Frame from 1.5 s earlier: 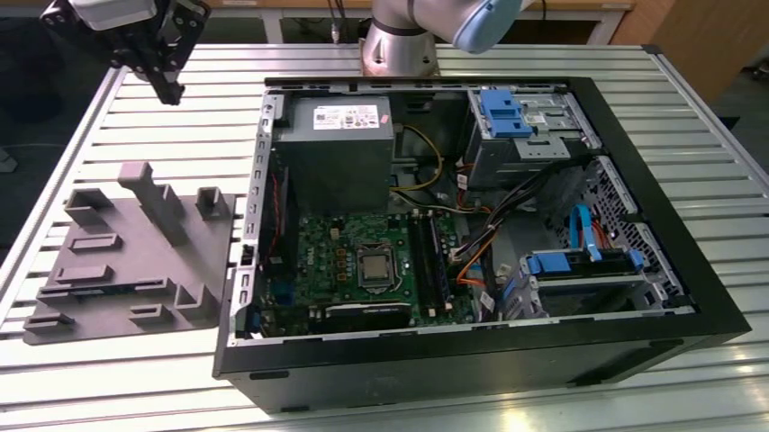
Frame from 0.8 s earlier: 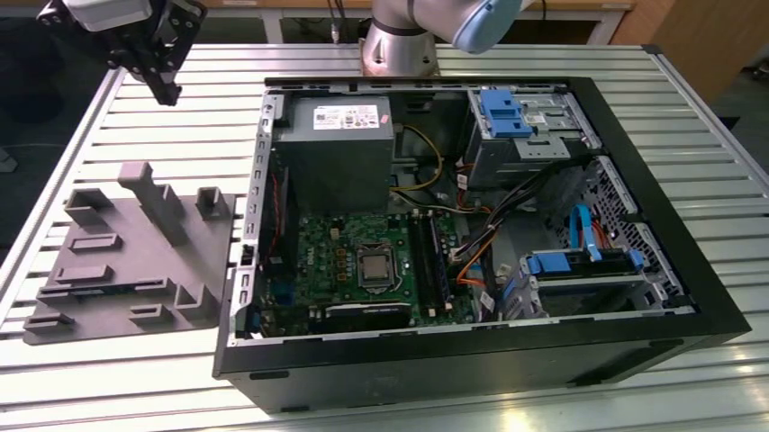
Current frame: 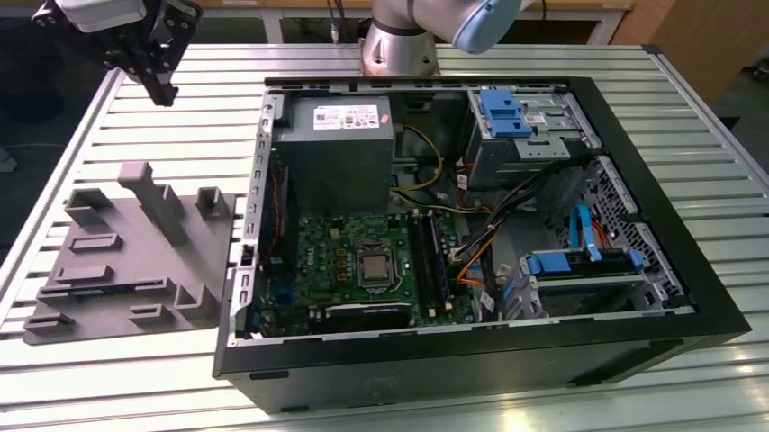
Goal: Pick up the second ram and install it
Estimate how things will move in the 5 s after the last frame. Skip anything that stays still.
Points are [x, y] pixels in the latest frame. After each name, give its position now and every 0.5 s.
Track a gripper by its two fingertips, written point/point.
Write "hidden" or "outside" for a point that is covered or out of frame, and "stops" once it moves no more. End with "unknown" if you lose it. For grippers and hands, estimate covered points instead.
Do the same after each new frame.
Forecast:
gripper: [168, 106]/[167, 106] [166, 106]/[165, 106] [163, 106]/[163, 106] [161, 107]/[161, 107] [158, 107]/[158, 107] [155, 107]/[154, 107] [151, 107]/[151, 107] [148, 107]/[147, 107] [145, 108]/[145, 108] [142, 108]/[142, 108] [138, 108]/[138, 108]

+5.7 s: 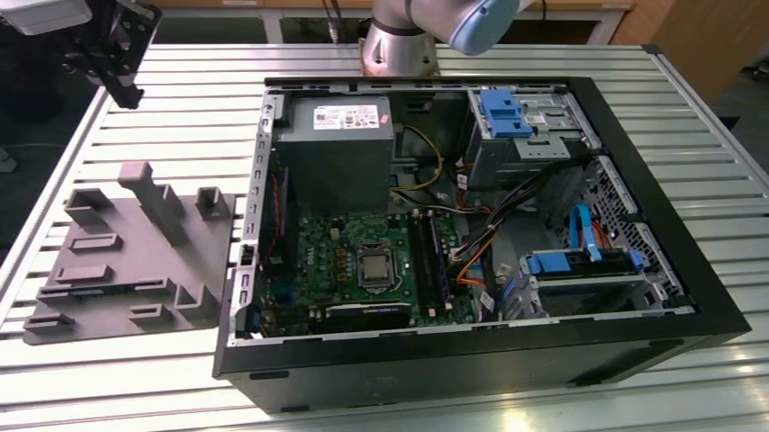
gripper: [133, 108]/[132, 108] [129, 108]/[129, 108] [126, 109]/[125, 109] [123, 109]/[123, 109] [122, 109]/[122, 109] [121, 110]/[120, 110] [119, 111]/[119, 111] [117, 112]/[117, 112] stops

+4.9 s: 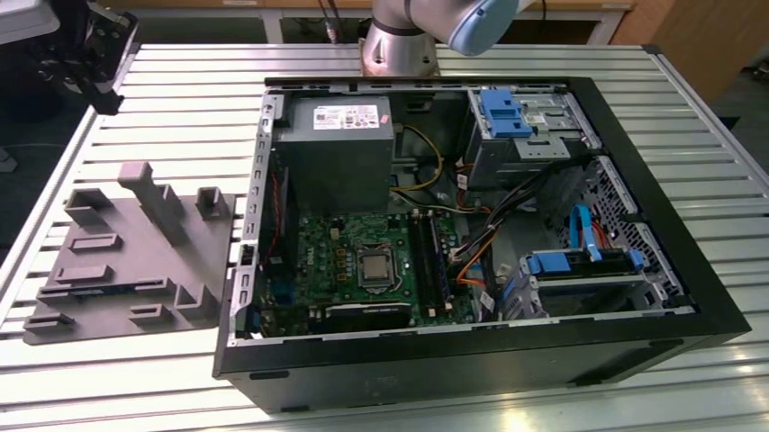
gripper: [113, 115]/[112, 115] [111, 115]/[110, 115] [109, 116]/[109, 116] [108, 116]/[107, 116] [106, 117]/[105, 117] [104, 118]/[104, 118] [102, 118]/[101, 118] [100, 119]/[99, 119] [97, 120]/[97, 120] [93, 121]/[93, 121] [91, 122]/[90, 122]

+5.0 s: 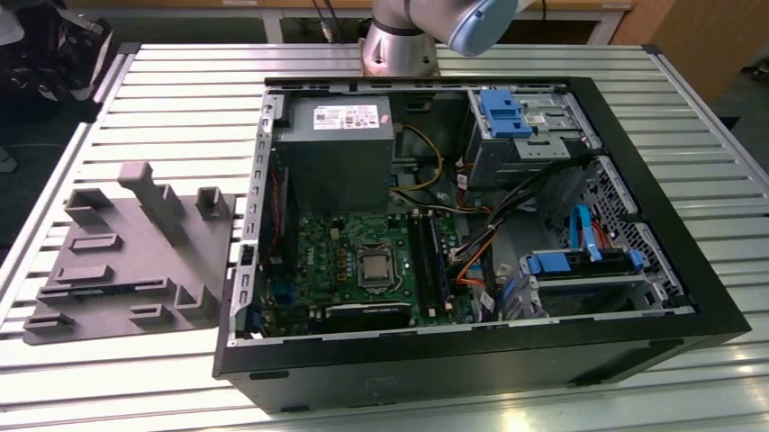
gripper: [91, 122]/[90, 122] [89, 123]/[88, 123] [86, 124]/[86, 124] [84, 125]/[83, 125] [81, 125]/[81, 125] [79, 126]/[78, 126] [76, 127]/[76, 127] [74, 127]/[73, 127] [71, 128]/[71, 128] stops

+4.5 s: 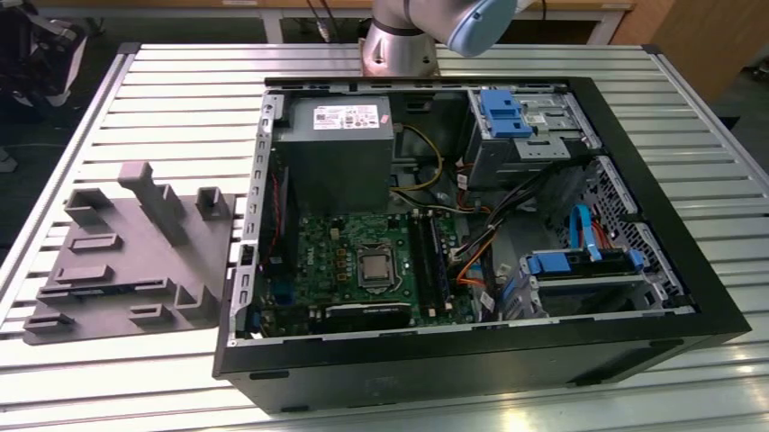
gripper: [69, 128]/[68, 128] [67, 129]/[66, 129] [64, 130]/[63, 130] [62, 131]/[61, 131] [60, 133]/[59, 133] [58, 134]/[58, 134] [57, 136]/[57, 136] stops

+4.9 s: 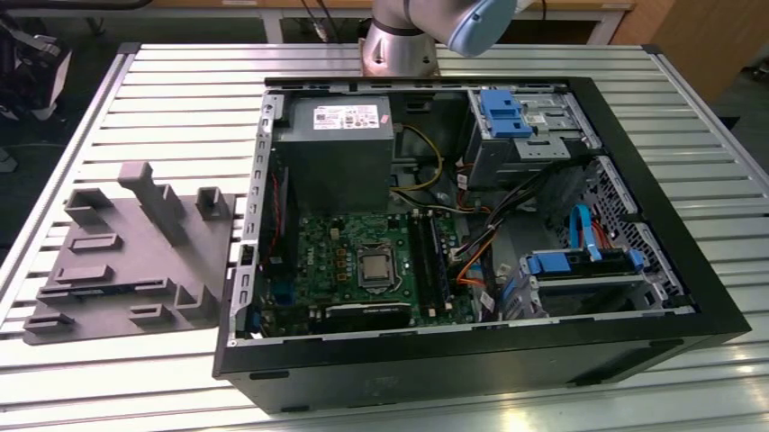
gripper: [56, 141]/[55, 141] [56, 142]/[55, 142] [55, 144]/[55, 144] [55, 145]/[54, 145] [54, 146]/[54, 146] [54, 147]/[53, 147] [54, 149]/[53, 149] [53, 151]/[52, 151] [53, 153]/[52, 153] stops

